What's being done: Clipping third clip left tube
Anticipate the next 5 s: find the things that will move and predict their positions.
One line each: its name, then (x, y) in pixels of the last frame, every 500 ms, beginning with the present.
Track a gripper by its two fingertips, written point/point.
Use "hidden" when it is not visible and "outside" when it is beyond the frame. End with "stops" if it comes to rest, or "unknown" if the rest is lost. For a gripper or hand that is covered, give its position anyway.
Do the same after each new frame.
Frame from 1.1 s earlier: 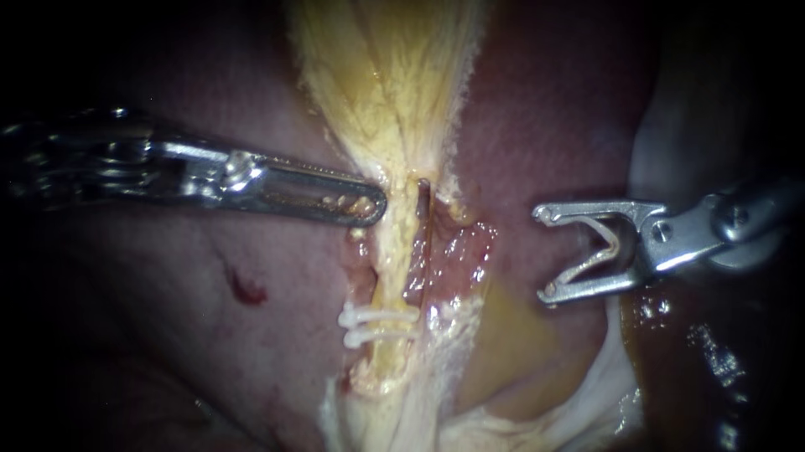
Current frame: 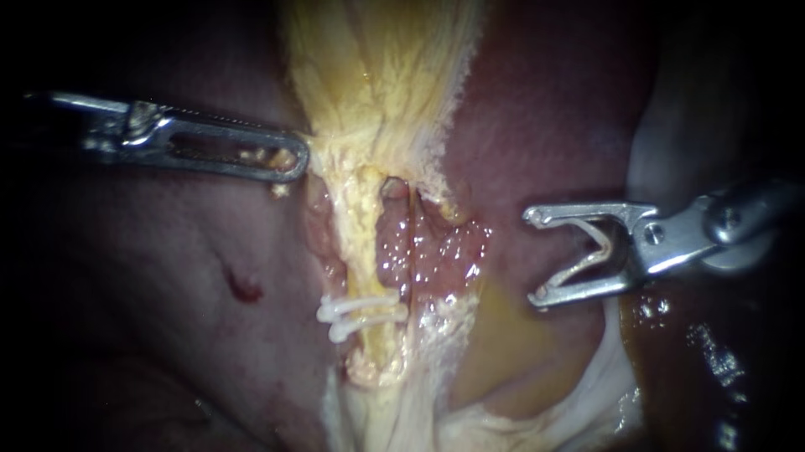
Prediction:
white surgical clip: (575, 251) (517, 254) (458, 257) (426, 261) (410, 264) (376, 282) (336, 298) (339, 281) (341, 290) (336, 270) (349, 256)
pale yellow duct: (365, 267) (365, 268) (366, 268) (366, 269) (365, 269) (356, 270) (346, 272) (354, 268) (355, 273) (359, 267) (368, 263)
right gripper: (525, 215)/(528, 300) (471, 220)/(471, 300) (418, 225)/(414, 299) (385, 230)/(382, 302) (367, 234)/(366, 306) (342, 255)/(330, 328) (282, 275)/(287, 342) (287, 256)/(295, 320) (285, 266)/(298, 330) (289, 242)/(283, 301) (305, 232)/(296, 276)

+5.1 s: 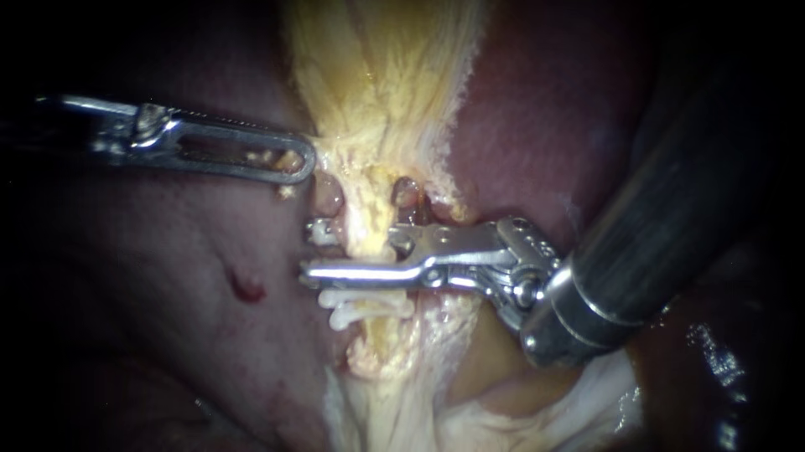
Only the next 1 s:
white surgical clip: (352, 254) (351, 260) (358, 286)
white surgical clip: (362, 299) (365, 303) (367, 319)
white surgical clip: (369, 314) (371, 320) (374, 334)
right gripper: (308, 231)/(301, 272) (307, 249)/(303, 262) (313, 277)/(313, 298)

